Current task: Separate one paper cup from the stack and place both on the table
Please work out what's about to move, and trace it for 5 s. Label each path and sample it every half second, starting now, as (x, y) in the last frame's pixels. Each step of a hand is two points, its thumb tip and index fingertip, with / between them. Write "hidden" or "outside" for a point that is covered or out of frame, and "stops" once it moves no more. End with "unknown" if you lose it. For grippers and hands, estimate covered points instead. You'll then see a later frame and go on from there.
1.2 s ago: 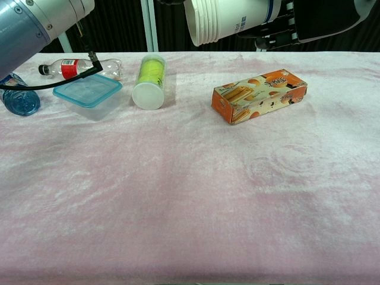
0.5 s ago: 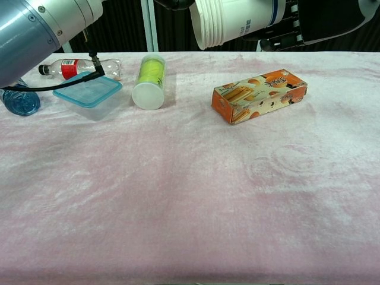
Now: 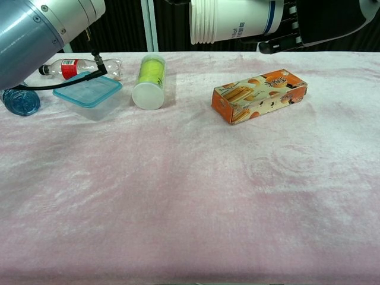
stack of white paper cups: (231, 16) (237, 17) (229, 18) (212, 18) (152, 37) (96, 63) (57, 95) (52, 120) (58, 125) (61, 123) (61, 123)
single white paper cup: (248, 15) (255, 14) (266, 16) (280, 14) (311, 25) (329, 47) (324, 85) (305, 126) (302, 134) (303, 143) (302, 149)
left robot hand: (197, 0)/(202, 0) (201, 2)/(205, 0) (195, 1)/(201, 0) (180, 2)/(188, 0) (146, 12)/(161, 1) (99, 39)/(108, 27) (60, 71)/(64, 66) (55, 99)/(58, 94) (57, 104)/(65, 99) (56, 100)/(72, 80) outside
right robot hand: (249, 0)/(241, 40) (252, 0)/(247, 37) (265, 0)/(259, 40) (279, 0)/(271, 39) (312, 15)/(307, 37) (329, 47)/(321, 45) (322, 94)/(310, 75) (304, 137)/(290, 113) (301, 145)/(288, 122) (307, 157)/(285, 116) outside

